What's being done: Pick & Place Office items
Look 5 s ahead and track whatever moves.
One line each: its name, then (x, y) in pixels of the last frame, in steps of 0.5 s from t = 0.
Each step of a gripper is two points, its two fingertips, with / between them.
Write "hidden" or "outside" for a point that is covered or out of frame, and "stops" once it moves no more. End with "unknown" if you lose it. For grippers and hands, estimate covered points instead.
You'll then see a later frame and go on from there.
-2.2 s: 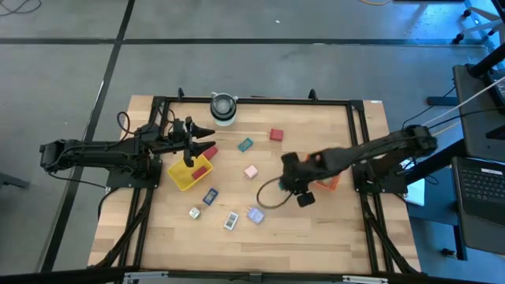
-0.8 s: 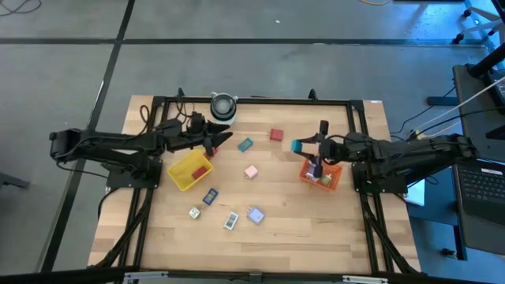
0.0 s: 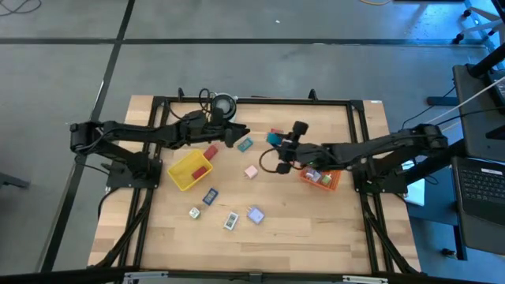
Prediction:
teal block: (274, 139) (264, 138) (264, 138) (264, 139) (264, 138) (263, 137) (250, 136) (229, 135) (208, 135) (195, 143) (190, 158)
robot's left gripper: (246, 126)/(250, 130) (251, 131)/(255, 134) (260, 136)/(264, 140) (264, 139)/(267, 143) (264, 140)/(266, 141) (265, 139)/(266, 141) (260, 128)/(261, 130) (216, 114)/(217, 117) (201, 130)/(201, 133) (195, 142)/(197, 144) (191, 161)/(193, 163)
robot's right gripper: (272, 141)/(275, 134) (262, 141)/(264, 133) (260, 142)/(262, 134) (261, 142)/(263, 134) (261, 142)/(263, 134) (261, 143)/(264, 133) (264, 140)/(270, 126) (290, 142)/(294, 129) (314, 156)/(313, 145) (317, 160)/(316, 150) (316, 159)/(316, 149)

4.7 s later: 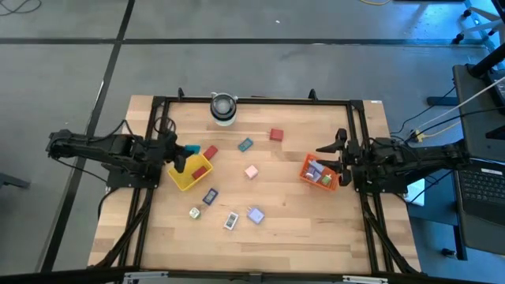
teal block: (192, 149) (189, 163) (189, 167) (189, 170) hidden hidden hidden (189, 170) stops
robot's left gripper: (192, 151)/(194, 152) (190, 165)/(191, 166) (189, 169)/(191, 170) (188, 169)/(191, 172) (191, 162)/(197, 167) (195, 150)/(203, 157) (207, 145)/(214, 154) (205, 145)/(212, 153) (207, 144)/(214, 153) stops

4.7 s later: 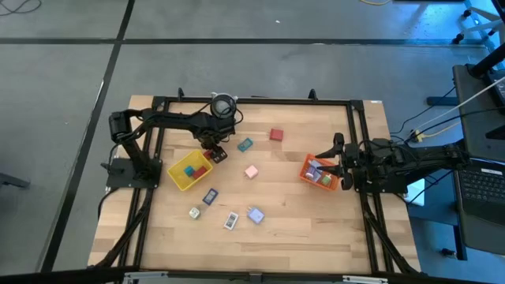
long red block: (210, 152) (210, 152) (210, 152) (210, 152) (210, 152) (223, 141) (220, 137) (203, 138) (193, 153) (190, 165) (190, 169)
robot's left gripper: (208, 145)/(215, 154) (209, 147)/(216, 155) (209, 149)/(216, 158) (209, 153)/(214, 160) (211, 152)/(215, 157) (223, 147)/(226, 152) (220, 118)/(224, 124) (203, 132)/(207, 138) (196, 155)/(199, 160) (190, 164)/(194, 169) (190, 167)/(194, 173)

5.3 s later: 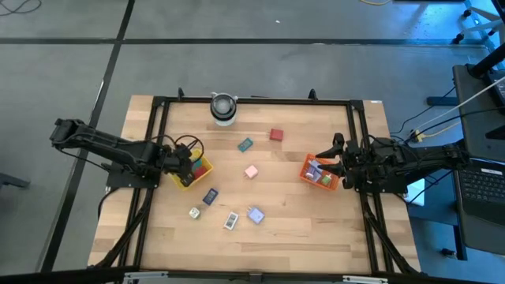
robot's left gripper: (186, 164)/(191, 169) (185, 167)/(190, 172) (184, 168)/(190, 175) (188, 163)/(195, 171) (214, 127)/(223, 137) (226, 122)/(233, 131) (236, 129)/(242, 139) (241, 137)/(246, 146) (241, 136)/(246, 146) (242, 136)/(247, 146) (249, 140)/(250, 152)

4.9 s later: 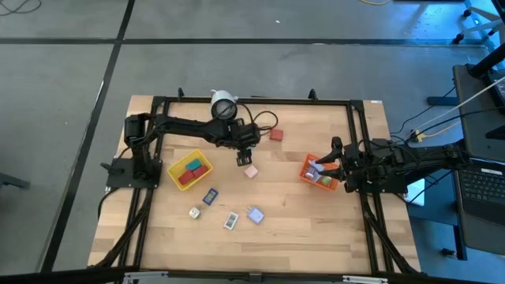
teal block with label: hidden hidden hidden hidden (245, 144) (245, 144) (247, 145) (249, 147) (258, 145) (262, 127) (235, 113)
robot's left gripper: (247, 138)/(249, 149) (248, 141)/(251, 152) (245, 143)/(248, 153) (242, 142)/(245, 152) (241, 142)/(244, 153) (242, 144)/(245, 154) (242, 148)/(244, 154) (244, 147)/(246, 154) (253, 146)/(255, 153) (260, 130)/(262, 137) (236, 111)/(240, 118)

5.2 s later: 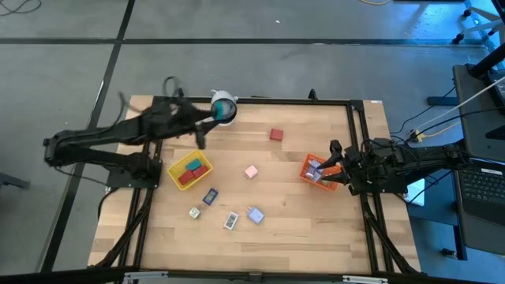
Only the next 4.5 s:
teal block with label: (218, 110) (205, 132) (195, 152) (194, 160) (196, 164) (198, 167) (199, 170) hidden hidden hidden
robot's left gripper: (218, 113)/(221, 120) (197, 136)/(200, 143) (193, 154)/(195, 160) (190, 164)/(194, 170) (190, 171)/(194, 176) (189, 171)/(193, 177) (189, 167)/(196, 175) (203, 157)/(205, 168) (202, 184)/(198, 196) (199, 194)/(192, 205)
robot's right gripper: (321, 178)/(317, 169) (322, 176)/(318, 167) (320, 169)/(317, 160) (320, 170)/(317, 160) (320, 171)/(317, 161) (320, 171)/(316, 162) (320, 171)/(316, 162) (320, 171)/(316, 162) (317, 168)/(315, 159) (312, 169)/(310, 161)

